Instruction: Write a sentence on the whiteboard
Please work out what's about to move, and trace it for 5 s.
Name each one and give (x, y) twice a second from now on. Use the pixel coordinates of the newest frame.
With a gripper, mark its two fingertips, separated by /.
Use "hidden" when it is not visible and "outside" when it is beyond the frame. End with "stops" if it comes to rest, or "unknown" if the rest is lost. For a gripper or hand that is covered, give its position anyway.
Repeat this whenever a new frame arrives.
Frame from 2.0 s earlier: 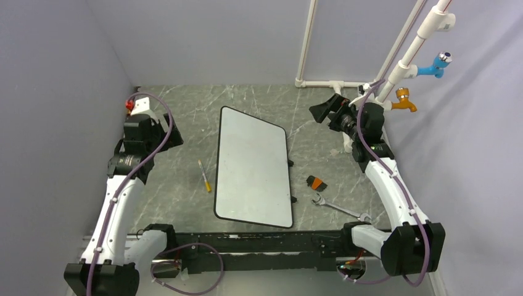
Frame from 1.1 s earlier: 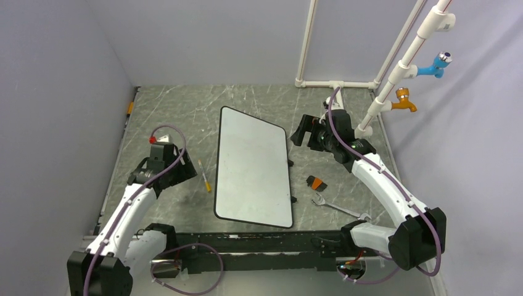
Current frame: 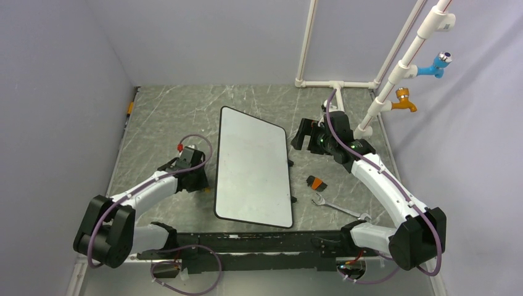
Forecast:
white marker pen: hidden hidden (192, 150) (191, 135) (208, 128) (230, 128) (245, 128) (263, 137) (268, 141) hidden hidden
yellow marker cap: (208, 187) (207, 186) hidden (190, 150) (202, 147) (218, 146) (231, 143) (244, 148) (247, 151) stops
robot's left gripper: (201, 188)/(207, 185) (207, 184)/(207, 184) (197, 171)/(197, 171) (190, 157)/(190, 157) (203, 148)/(203, 148) (219, 145)/(219, 145) (232, 143)/(232, 143) (246, 148)/(246, 148) (248, 152)/(248, 152) stops
robot's right gripper: (292, 142)/(314, 146) (291, 144)/(313, 147) (277, 142)/(295, 141) (266, 134)/(281, 130) (263, 133)/(275, 125) (261, 122)/(278, 119) (265, 129)/(279, 124) (260, 139)/(268, 132) (258, 142)/(261, 138) (256, 146)/(259, 143) (256, 147)/(258, 146)

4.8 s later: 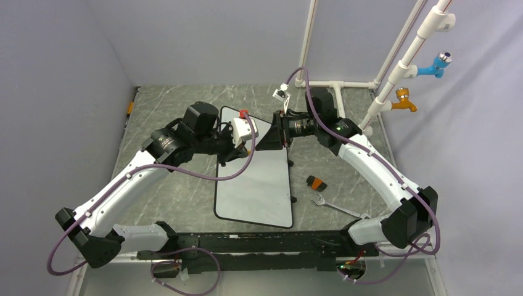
white marker pen: hidden hidden hidden hidden (263, 145) (264, 141) (267, 135) (276, 135) (284, 136) (287, 136) (290, 136)
robot's left gripper: (248, 154)/(248, 154) (248, 155)/(248, 155) (247, 155)/(247, 155) (246, 156)/(246, 156) (244, 156)/(244, 156) (236, 149)/(236, 149) (222, 141)/(222, 141) (194, 164)/(194, 164) (192, 182)/(192, 182) (191, 185)/(196, 183) (188, 175)/(195, 172)
robot's right gripper: (256, 148)/(258, 145) (257, 148)/(258, 147) (255, 150)/(256, 149) (253, 151)/(254, 150) (252, 149)/(253, 149) (255, 141)/(256, 141) (263, 136)/(264, 135) (274, 136)/(275, 136) (278, 135)/(279, 134) (279, 135)/(281, 134) (284, 135)/(286, 135)

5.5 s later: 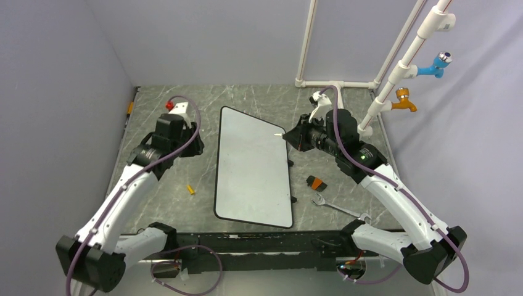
black-framed whiteboard: (253, 168) (253, 168) (253, 168) (253, 168) (256, 167) (260, 165) stops
robot's left gripper: (195, 146)/(204, 145) (211, 145)/(219, 145) (208, 140)/(218, 140) (216, 139)/(222, 139) (229, 134)/(230, 134) (251, 122)/(252, 122) (249, 121)/(257, 125) (228, 107)/(248, 116) (209, 134)/(226, 139) (221, 141)/(228, 143) (225, 146)/(230, 147)

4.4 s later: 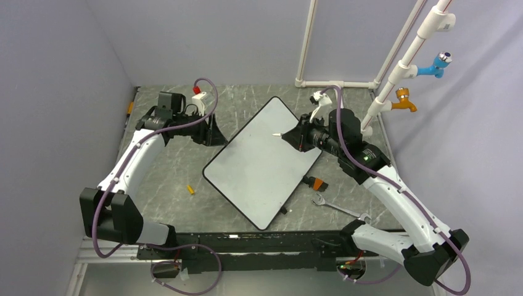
white marker pen: (291, 137) (288, 136) (288, 136) (284, 141) (277, 150) (265, 162) (258, 168) (254, 168) (248, 169) (240, 170) (240, 168)
robot's left gripper: (220, 139)/(228, 142) (224, 145)/(230, 146) (229, 151)/(232, 151) stops
robot's right gripper: (284, 135)/(286, 135) (281, 135)/(283, 134) (281, 135)/(283, 134) (279, 137)/(281, 136) (272, 150)/(273, 149) (259, 164)/(260, 163) (251, 172)/(252, 171) (249, 171)/(250, 169) (238, 171)/(239, 169) (232, 174)/(233, 172) (232, 172)/(233, 170)

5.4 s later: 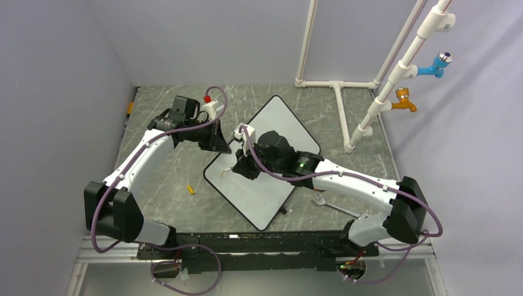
white marker pen: (241, 166) (243, 163) (246, 161) (245, 161) (245, 163) (247, 166) (254, 170) (259, 167) (261, 154) (266, 158) (267, 161)
robot's right gripper: (234, 168)/(235, 166) (237, 158)/(239, 156) (239, 158)/(241, 157) (235, 164)/(237, 162) (235, 165)/(236, 163) (239, 168)/(240, 167) (247, 174)/(248, 173) (248, 162)/(250, 161) (252, 151)/(254, 150) (257, 157)/(258, 155) (258, 161)/(259, 159)

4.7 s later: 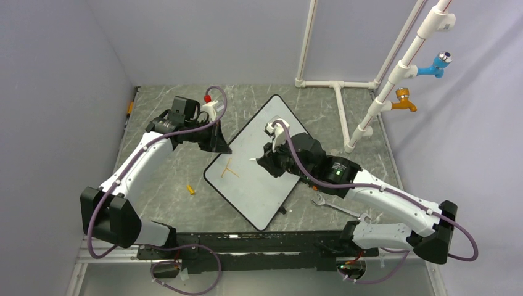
white marker pen: (268, 160) (265, 161) (261, 160) (258, 157) (256, 157) (256, 160) (257, 162) (259, 160) (258, 156) (260, 153) (264, 150)
robot's right gripper: (259, 160)/(261, 158) (254, 159)/(256, 158) (251, 160)/(253, 158) (249, 156)/(251, 155) (246, 157)/(248, 155) (245, 160)/(246, 159) (248, 164)/(250, 162) (250, 160)/(252, 159) (248, 156)/(250, 155) (244, 155)/(246, 154) (242, 155)/(244, 154)

